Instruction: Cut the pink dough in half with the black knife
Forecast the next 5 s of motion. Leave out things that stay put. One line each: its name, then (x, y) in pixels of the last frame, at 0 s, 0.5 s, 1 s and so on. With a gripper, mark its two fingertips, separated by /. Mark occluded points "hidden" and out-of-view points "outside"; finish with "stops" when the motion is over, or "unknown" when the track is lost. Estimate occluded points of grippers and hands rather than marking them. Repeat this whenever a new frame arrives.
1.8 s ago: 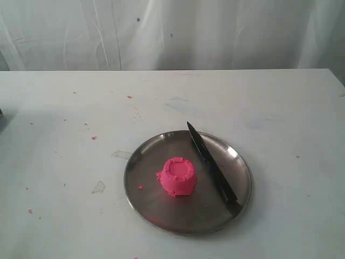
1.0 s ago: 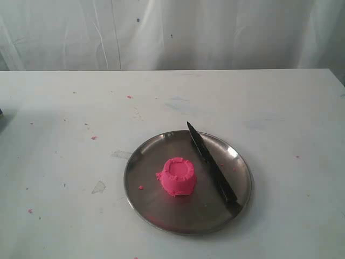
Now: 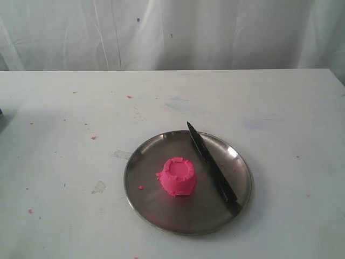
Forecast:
robot's right gripper: outside outside outside outside outside outside (248, 164)/(249, 164) (220, 158)/(221, 158) (213, 181)/(227, 173) (211, 185)/(224, 177) (212, 182)/(225, 174)

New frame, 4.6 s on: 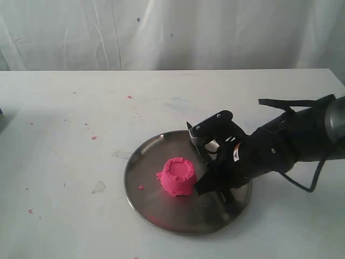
black knife: (209, 162) (207, 162) (205, 162) (213, 169) (234, 186) (238, 192) (232, 192) stops
robot's right gripper: (210, 183)/(223, 175) (212, 182)/(225, 175) (211, 184)/(224, 176) (214, 184)/(223, 178) (243, 197)/(254, 190) (247, 211)/(257, 204) (243, 214)/(259, 204) (291, 195)/(293, 194) (269, 225)/(283, 225) (260, 181)/(277, 185) (250, 200)/(263, 203)

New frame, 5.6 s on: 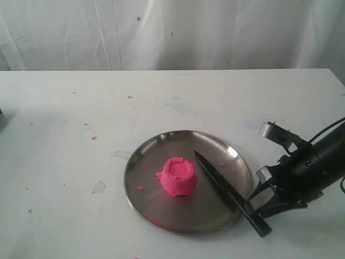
black knife: (230, 192) (231, 193) (230, 193) (230, 193) (230, 193) (232, 187) (229, 172) (234, 157) (234, 131) (224, 125) (218, 123)
robot's right gripper: (244, 211)/(257, 214) (242, 218)/(255, 222) (241, 226)/(254, 231) (240, 225)/(253, 230) (240, 231)/(251, 236) (240, 227)/(247, 230) (239, 209)/(246, 211) (245, 194)/(253, 194) (252, 171)/(261, 167) (238, 175)/(248, 172) (235, 175)/(245, 172)

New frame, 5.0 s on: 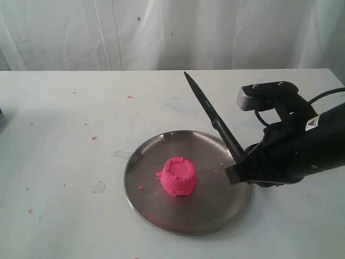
black knife: (218, 123) (218, 121) (218, 118) (214, 129) (206, 146) (200, 170) (198, 181) stops
robot's left gripper: outside outside (45, 110)/(47, 113) (123, 172)/(124, 175) (150, 133)/(151, 135) (156, 133)/(157, 135) (169, 134)/(169, 135) (177, 142)/(178, 143) (173, 146)/(174, 147) stops
robot's right gripper: (235, 175)/(245, 172) (234, 173)/(244, 169) (233, 170)/(243, 167) (236, 175)/(246, 171) (236, 202)/(244, 195) (228, 219)/(236, 212) stops

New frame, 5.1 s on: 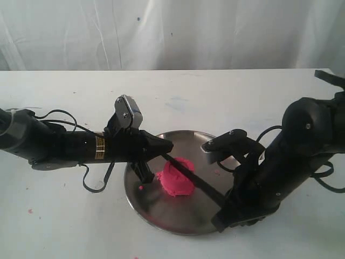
black knife: (197, 181) (197, 182) (197, 182) (197, 182) (196, 183) (196, 184) (196, 185) (196, 186) stops
robot's left gripper: (172, 146)/(173, 147) (172, 147)/(173, 148) (172, 149)/(173, 150) (172, 151)/(172, 152) (171, 152)/(171, 153) (170, 153)/(171, 154) (169, 155)/(170, 156) (169, 158)/(170, 159) stops

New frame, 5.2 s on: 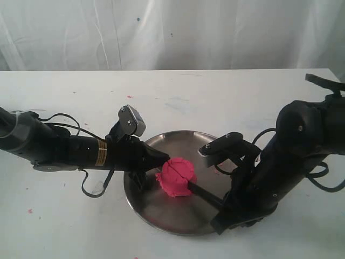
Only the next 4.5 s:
robot's left gripper: (168, 161)/(169, 162) (168, 161)/(169, 163) (168, 162)/(169, 163) (168, 162)/(169, 163) (167, 162)/(168, 164) (168, 164)/(169, 165) (168, 165)/(169, 166) (169, 162)/(170, 163) (167, 137)/(168, 138) (116, 139)/(117, 141)
robot's right gripper: (227, 224)/(235, 217) (228, 225)/(235, 218) (228, 225)/(236, 219) (226, 234)/(234, 228) stops

